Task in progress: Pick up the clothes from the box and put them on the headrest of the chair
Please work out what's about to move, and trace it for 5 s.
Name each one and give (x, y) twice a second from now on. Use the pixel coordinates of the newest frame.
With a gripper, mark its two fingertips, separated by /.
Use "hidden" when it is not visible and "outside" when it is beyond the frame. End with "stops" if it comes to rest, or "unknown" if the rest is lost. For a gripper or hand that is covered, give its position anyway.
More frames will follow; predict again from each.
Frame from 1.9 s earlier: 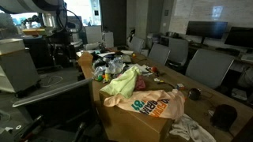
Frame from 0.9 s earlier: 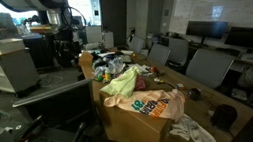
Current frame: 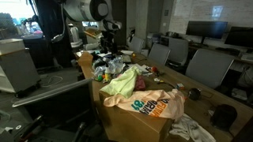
light green towel: (123, 83) (123, 83) (123, 83) (122, 83) (122, 83) (122, 84) (121, 83) (118, 79) (106, 67) (81, 60) (57, 62)
gripper: (114, 58)/(106, 54) (130, 58)/(125, 54) (135, 66)/(131, 61) (136, 72)/(133, 67) (139, 75)/(136, 71) (137, 75)/(135, 72) (130, 74)/(130, 74) (126, 66)/(126, 66) (109, 53)/(109, 53) (78, 43)/(78, 43) (52, 39)/(52, 39)

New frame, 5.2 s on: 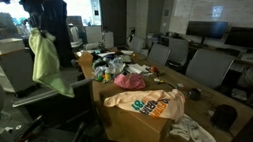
light green towel: (47, 63) (34, 59) (21, 52) (19, 59) (25, 76) (34, 76) (46, 77) (49, 82) (51, 86) (55, 96) (59, 105)
gripper: (45, 38)/(44, 38) (29, 33)/(28, 33) (11, 26)/(10, 26) (17, 44)/(16, 44) (23, 64)/(22, 64) (34, 62)/(34, 62) (49, 65)/(48, 65) (52, 74)/(52, 74) (56, 76)/(55, 76) (61, 73)/(56, 76) (75, 65)/(68, 66)

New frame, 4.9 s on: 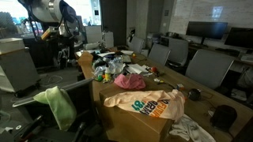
gripper: (69, 67)/(62, 69) (95, 61)/(90, 59) (116, 65)/(112, 59) (123, 71)/(123, 63) (125, 84)/(126, 76) (121, 94)/(124, 85) (115, 98)/(118, 90) (113, 102)/(116, 94) (112, 101)/(115, 93) (114, 102)/(116, 94) (115, 100)/(116, 96)

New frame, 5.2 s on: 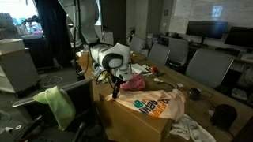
peach printed T-shirt: (151, 103) (150, 102) (144, 100) (134, 98) (123, 95) (105, 86) (86, 77) (76, 72) (70, 72) (63, 77) (61, 81)
gripper: (115, 99)/(116, 97) (113, 98)/(113, 97) (106, 89)/(106, 88) (98, 80)/(98, 79) (91, 71)/(91, 69) (82, 53)/(81, 52) (69, 36)/(68, 35) (63, 31)/(62, 29) (53, 30)/(52, 29) (36, 37)/(35, 36) (37, 46)/(36, 46)

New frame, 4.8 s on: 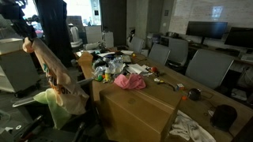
peach printed T-shirt: (60, 80) (61, 81) (61, 81) (60, 81) (60, 82) (66, 94) (67, 96) stops
gripper: (35, 43)/(33, 43) (39, 47)/(37, 47) (39, 46)/(37, 46) (33, 47)/(31, 46) (33, 49)/(31, 48) (36, 53)/(30, 50) (45, 53)/(33, 47) (67, 50)/(58, 44) (94, 50)/(86, 44) (115, 53)/(109, 48) (119, 55)/(114, 50)

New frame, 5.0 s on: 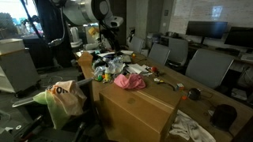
pink cloth: (130, 82) (130, 82) (130, 82) (130, 82) (130, 82) (130, 82) (130, 82) (130, 81) (128, 78) (122, 72) (113, 64)
gripper: (119, 55)/(114, 50) (122, 62)/(118, 57) (129, 70)/(125, 65) (130, 75)/(127, 69) (131, 77)/(128, 72) (131, 81)/(129, 75) (131, 82)/(129, 78) (130, 81)/(130, 81) (129, 78)/(129, 78) (121, 66)/(121, 66) (111, 54)/(111, 54)

